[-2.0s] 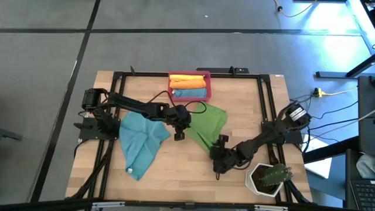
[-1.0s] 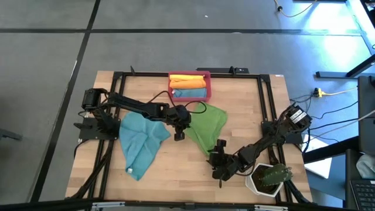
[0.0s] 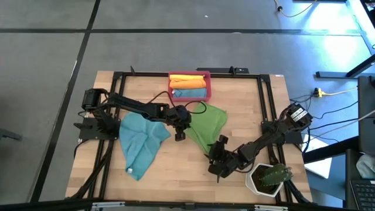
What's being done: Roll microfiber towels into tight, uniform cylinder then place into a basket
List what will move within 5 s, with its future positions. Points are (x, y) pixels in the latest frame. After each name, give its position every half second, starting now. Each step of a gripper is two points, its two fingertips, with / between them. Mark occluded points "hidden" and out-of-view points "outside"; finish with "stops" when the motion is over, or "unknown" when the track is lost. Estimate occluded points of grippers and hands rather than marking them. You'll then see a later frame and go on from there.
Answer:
green microfiber towel: (206, 126) (206, 126) (205, 128) (205, 130) (205, 134) (203, 150) stops
robot's left gripper: (190, 127)/(190, 127) (191, 127)/(191, 127) (191, 127)/(191, 127) (191, 128)/(191, 128) (183, 145)/(183, 145) (178, 157)/(178, 157) (181, 159)/(181, 160) (181, 157)/(179, 166) (178, 151)/(179, 159) (180, 150)/(181, 158) (184, 155)/(185, 162)
robot's right gripper: (205, 155)/(208, 146) (203, 156)/(205, 147) (204, 156)/(207, 148) (209, 155)/(210, 154) (213, 159)/(213, 159) (214, 170)/(214, 170) (208, 157)/(208, 157) (208, 151)/(208, 151) stops

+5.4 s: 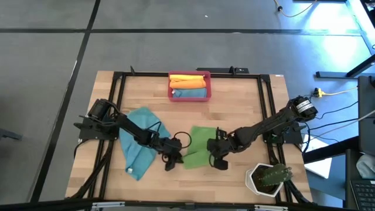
green microfiber towel: (204, 148) (205, 148) (205, 148) (205, 149) (204, 150) (203, 149) (203, 144) (203, 137) (203, 134) (202, 142) (192, 132)
robot's left gripper: (183, 159)/(183, 163) (184, 162)/(184, 163) (187, 153)/(186, 158) (191, 157)/(190, 163) (188, 162)/(188, 165) (186, 160)/(186, 160) (187, 152)/(187, 152) (190, 131)/(190, 131) (190, 127)/(190, 127) (184, 151)/(184, 151) (182, 117)/(182, 117)
robot's right gripper: (212, 153)/(212, 153) (216, 160)/(216, 159) (216, 159)/(216, 159) (216, 159)/(216, 159) (216, 159)/(216, 159) (216, 159)/(216, 159) (213, 155)/(213, 154) (214, 143)/(214, 143) (217, 137)/(218, 137) (209, 166)/(209, 166) (211, 135)/(211, 135)

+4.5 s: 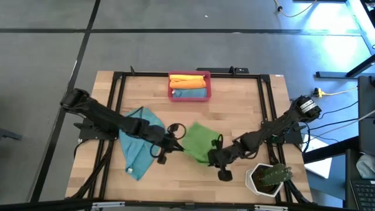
green microfiber towel: (202, 142) (192, 132) (195, 133) (197, 133) (199, 136) (201, 141) (203, 147) (205, 149) stops
robot's left gripper: (184, 151)/(184, 151) (182, 117)/(182, 117) (183, 87)/(183, 87) (182, 102)/(182, 102) (175, 146)/(175, 146) (178, 159)/(178, 159) (181, 158)/(181, 158) (182, 155)/(182, 155) (182, 156)/(182, 156) (186, 156)/(186, 156) (203, 141)/(203, 141)
robot's right gripper: (209, 166)/(209, 166) (211, 135)/(211, 135) (213, 104)/(213, 104) (215, 107)/(215, 107) (214, 151)/(214, 151) (218, 165)/(217, 165) (210, 143)/(210, 142) (216, 142)/(216, 142) (220, 136)/(222, 131) (214, 144)/(215, 139) (208, 140)/(209, 137)

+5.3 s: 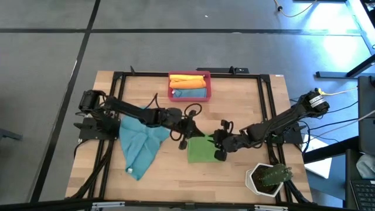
robot's left gripper: (204, 137)/(204, 137) (204, 140)/(204, 140) (203, 138)/(203, 142) (195, 148)/(193, 153) (193, 156)/(190, 163) (192, 157)/(190, 164) (193, 157)/(191, 164) (193, 157)/(190, 163) (193, 158)/(191, 162) (192, 159)/(192, 159) (193, 159)/(193, 159)
robot's right gripper: (208, 141)/(209, 137) (208, 142)/(209, 139) (208, 142)/(209, 139) (213, 157)/(212, 153) (217, 166)/(215, 158) (218, 165)/(216, 156) (218, 163)/(216, 155) (218, 162)/(216, 154) (216, 161)/(215, 154) (216, 161)/(214, 154) (214, 159)/(213, 152)

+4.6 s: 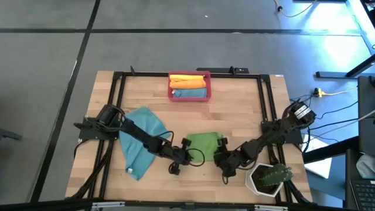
green microfiber towel: (205, 147) (206, 147) (207, 145) (206, 145) (206, 145) (206, 145) (205, 144) (203, 143) (200, 143) (198, 145) (198, 137)
robot's left gripper: (192, 159)/(192, 159) (194, 160)/(194, 160) (195, 157)/(195, 157) (193, 154)/(193, 154) (193, 154)/(193, 154) (193, 155)/(193, 155) (192, 156)/(192, 156) (187, 154)/(187, 154) (182, 152)/(182, 152) (181, 154)/(181, 154) (181, 147)/(181, 147)
robot's right gripper: (216, 161)/(215, 154) (215, 159)/(214, 152) (217, 157)/(217, 150) (217, 163)/(216, 156) (220, 163)/(218, 151) (220, 159)/(218, 150) (220, 155)/(218, 148) (218, 152)/(218, 151) (215, 155)/(215, 154) (213, 156)/(213, 155) (213, 147)/(213, 147)

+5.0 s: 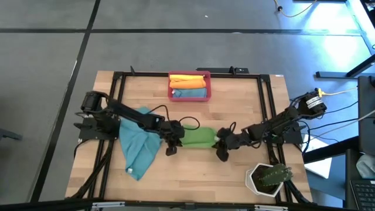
green microfiber towel: (198, 137) (198, 145) (198, 142) (198, 139) (198, 136) (197, 136) (198, 134) stops
robot's left gripper: (181, 147)/(181, 147) (181, 152)/(181, 152) (182, 144)/(182, 144) (182, 143)/(182, 146) (183, 139)/(183, 144) (187, 130)/(186, 138) (193, 147)/(191, 155) (194, 139)/(193, 146) stops
robot's right gripper: (213, 147)/(213, 147) (212, 157)/(212, 157) (213, 146)/(213, 146) (213, 146)/(213, 146) (213, 143)/(213, 143) (213, 143)/(213, 143) (211, 142)/(211, 142) (211, 142)/(212, 142) (209, 143)/(211, 137) (205, 143)/(207, 134) (201, 146)/(203, 138)

